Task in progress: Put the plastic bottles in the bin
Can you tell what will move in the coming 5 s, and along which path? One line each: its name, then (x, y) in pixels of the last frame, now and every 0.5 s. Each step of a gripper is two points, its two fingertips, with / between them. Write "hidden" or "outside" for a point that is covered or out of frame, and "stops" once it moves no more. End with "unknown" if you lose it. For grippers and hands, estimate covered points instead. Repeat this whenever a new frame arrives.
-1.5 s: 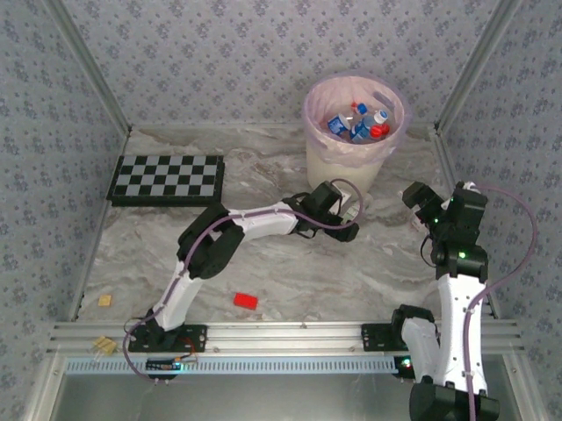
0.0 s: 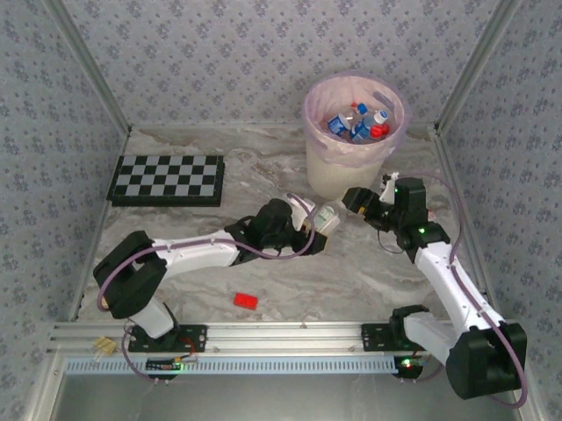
clear bottle with green cap: (326, 220) (338, 187) (351, 154) (352, 113) (339, 100) (331, 105) (330, 108) stops
robot's left gripper: (314, 230)/(327, 239) (321, 233)/(332, 242) (312, 219)/(332, 238) (286, 227)/(310, 243) (271, 228)/(297, 240) (260, 230)/(287, 240) (258, 230)/(284, 239) (263, 234)/(289, 243) (262, 234)/(289, 243) (264, 226)/(291, 235) (269, 222)/(294, 230)
robot's right gripper: (344, 196)/(358, 207) (348, 192)/(354, 198) (368, 141)/(377, 145) (379, 63)/(390, 68) (357, 54)/(368, 59) (338, 86)/(348, 90) (337, 88)/(357, 95) (363, 69)/(373, 73) (351, 93)/(359, 96) (425, 119)/(451, 131) (408, 203)/(441, 209)

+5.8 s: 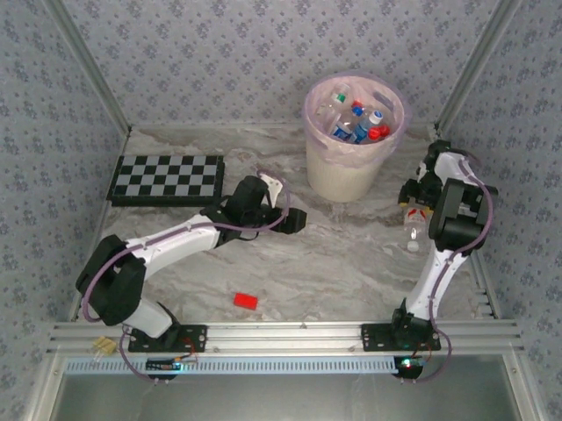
clear bottle with red and white label: (416, 213) (415, 214) (416, 213) (421, 198) (426, 146) (384, 125) (350, 110) (345, 117) stops
robot's left gripper: (280, 210)/(304, 217) (279, 211)/(304, 219) (270, 214)/(296, 223) (262, 214)/(288, 223) (254, 209)/(282, 217) (242, 216)/(270, 224) (230, 220)/(259, 227) stops
robot's right gripper: (404, 205)/(423, 211) (401, 207)/(427, 220) (405, 207)/(423, 215) (418, 195)/(432, 202) (421, 123)/(434, 129) (358, 80)/(370, 81) (340, 108)/(355, 104) (340, 115)/(364, 110) (333, 93)/(346, 91) (323, 105)/(336, 102) (327, 85)/(353, 79)

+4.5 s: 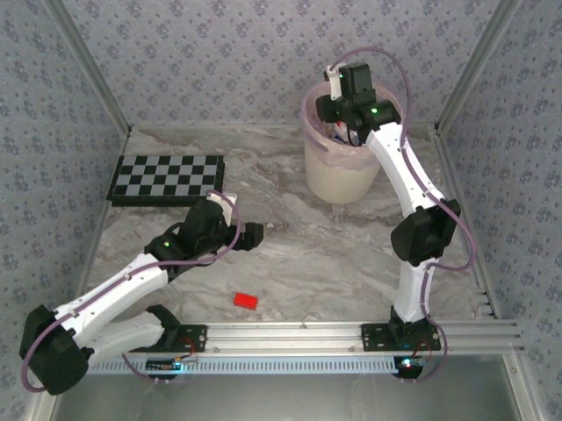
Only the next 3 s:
robot's left gripper: (232, 221)/(260, 227) (230, 221)/(259, 227) (197, 200)/(231, 203) (152, 221)/(187, 215) (138, 228)/(170, 218) (152, 212)/(183, 208) (156, 203)/(186, 199)
robot's right gripper: (323, 105)/(336, 102) (327, 85)/(352, 79) (367, 130)/(409, 124) (373, 222)/(408, 222) (377, 221)/(410, 225) (390, 213)/(422, 221) (383, 202)/(413, 208)

